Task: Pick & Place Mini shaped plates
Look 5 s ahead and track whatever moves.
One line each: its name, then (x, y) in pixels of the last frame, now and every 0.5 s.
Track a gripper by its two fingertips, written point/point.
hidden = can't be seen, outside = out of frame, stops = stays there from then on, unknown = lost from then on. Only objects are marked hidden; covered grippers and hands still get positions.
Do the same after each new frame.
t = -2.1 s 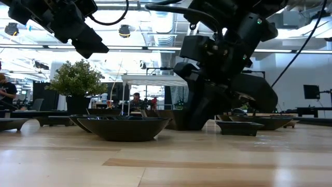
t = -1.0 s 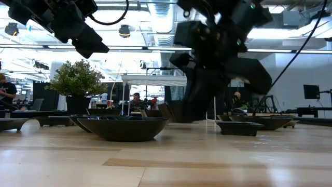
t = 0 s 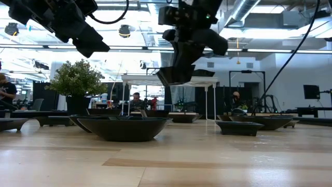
small black square plate: (175, 76) (186, 48) (197, 32) (198, 47) (199, 61) (200, 66) (201, 68) (201, 71) stops
robot's left gripper: (109, 61)/(103, 54) (113, 60)/(108, 54) (116, 54)/(111, 48) (122, 45)/(119, 39) (123, 44)/(120, 38) (123, 44)/(120, 38) (123, 44)/(120, 38) (123, 44)/(120, 38) (123, 44)/(120, 38) (123, 45)/(120, 38) (112, 75)/(112, 73)
robot's right gripper: (174, 77)/(174, 76) (182, 47)/(182, 47) (192, 30)/(192, 30) (195, 41)/(195, 41) (198, 67)/(198, 67) (197, 67)/(197, 67) (198, 67)/(198, 67) (199, 64)/(198, 62) (200, 33)/(196, 35) (200, 52)/(197, 54) (183, 41)/(181, 44)

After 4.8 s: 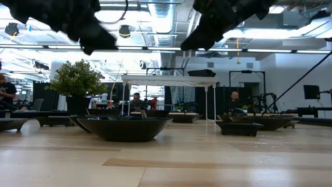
robot's left gripper: (118, 59)/(117, 53) (111, 89)/(111, 87) (111, 104)/(113, 104) (109, 108)/(110, 109) (104, 114)/(103, 116) (106, 113)/(105, 115) (108, 118)/(107, 121) (109, 119)/(108, 122) (108, 119)/(107, 122) stops
robot's right gripper: (182, 45)/(181, 48) (189, 43)/(187, 45) (192, 41)/(189, 44) stops

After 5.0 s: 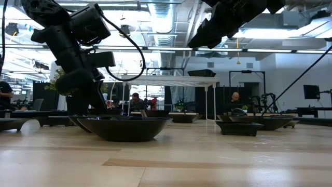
small black square plate: (105, 115) (109, 114) (114, 99) (114, 87) (114, 75) (114, 63) (116, 70) (117, 78) stops
robot's left gripper: (107, 121)/(106, 122) (107, 119)/(107, 120) (109, 104)/(109, 104) (106, 79)/(106, 79) (103, 72)/(103, 72) (98, 70)/(98, 71) (102, 77)/(102, 77) (103, 85)/(102, 86) stops
robot's right gripper: (193, 42)/(190, 45) (193, 42)/(190, 45) (193, 42)/(190, 45) (186, 42)/(183, 46) (155, 58)/(154, 59) (149, 41)/(147, 41) (140, 48)/(143, 50) (126, 61)/(128, 65) (126, 75)/(130, 80) (125, 74)/(128, 78) (126, 77)/(127, 77)

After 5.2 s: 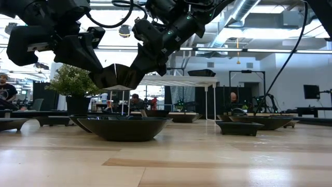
small black square plate: (117, 77) (117, 77) (117, 77) (118, 79) (125, 82) (140, 70) (155, 61) (173, 62) (191, 64) (199, 66) (201, 70)
robot's left gripper: (104, 84)/(103, 84) (104, 84)/(104, 84) (104, 84)/(104, 84) (105, 83)/(104, 83) (113, 73)/(112, 74) (116, 71)/(114, 73) (115, 47)/(113, 48) (112, 36)/(111, 35) stops
robot's right gripper: (126, 76)/(126, 76) (127, 77)/(129, 79) (127, 77)/(131, 81) (128, 79)/(128, 79) (128, 79)/(128, 79) (136, 71)/(136, 71) (167, 50)/(167, 50) (203, 54)/(203, 54) (207, 61)/(207, 61) (206, 62)/(206, 62) (205, 61)/(209, 63)

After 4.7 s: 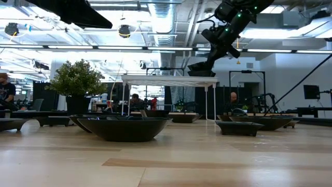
robot's left gripper: (112, 36)/(111, 35) (112, 36)/(111, 35) (112, 36)/(111, 35) (124, 57)/(125, 57) (147, 76)/(149, 76) (155, 93)/(157, 94) (152, 107)/(154, 109) (149, 109)/(151, 113) (148, 111)/(150, 115) (150, 106)/(151, 111) (151, 104)/(151, 110)
robot's right gripper: (207, 62)/(207, 62) (205, 61)/(210, 63) (210, 38)/(216, 39) (213, 38)/(216, 41) (209, 37)/(210, 41) (211, 35)/(211, 39) stops

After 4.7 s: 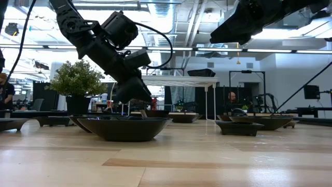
robot's left gripper: (151, 104)/(152, 109) (151, 103)/(151, 110) (149, 101)/(146, 110) (151, 99)/(147, 108) (167, 79)/(163, 89) (171, 79)/(166, 89) (179, 71)/(174, 81) (166, 45)/(164, 57) (108, 26)/(107, 27) (94, 31)/(88, 30) (94, 31)/(88, 30)
robot's right gripper: (212, 35)/(211, 40) (212, 35)/(211, 39) (212, 35)/(211, 39) (212, 35)/(211, 39) (212, 35)/(211, 39) (212, 35)/(211, 40) (212, 35)/(211, 39) (197, 56)/(198, 54) (156, 75)/(157, 71) (152, 100)/(151, 95) (156, 107)/(154, 103)

